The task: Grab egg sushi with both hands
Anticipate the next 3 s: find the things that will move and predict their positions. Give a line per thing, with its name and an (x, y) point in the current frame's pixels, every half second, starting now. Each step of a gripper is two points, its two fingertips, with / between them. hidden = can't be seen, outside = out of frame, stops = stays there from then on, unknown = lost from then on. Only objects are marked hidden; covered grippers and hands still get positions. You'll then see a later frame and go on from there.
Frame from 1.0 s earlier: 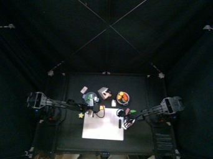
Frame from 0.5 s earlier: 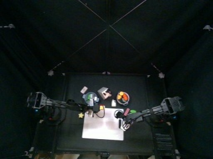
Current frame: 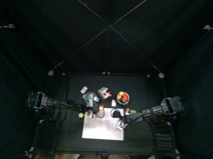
yellow egg sushi: (101, 108) (101, 112) (100, 116) (100, 116) (101, 115) (102, 115) (102, 114)
left gripper: (100, 111)/(100, 107) (100, 115)/(100, 110) (100, 119)/(99, 113) stops
right gripper: (118, 128)/(117, 126) (111, 122)/(113, 119) (107, 119)/(109, 112) (103, 119)/(104, 111) (101, 118)/(102, 110) stops

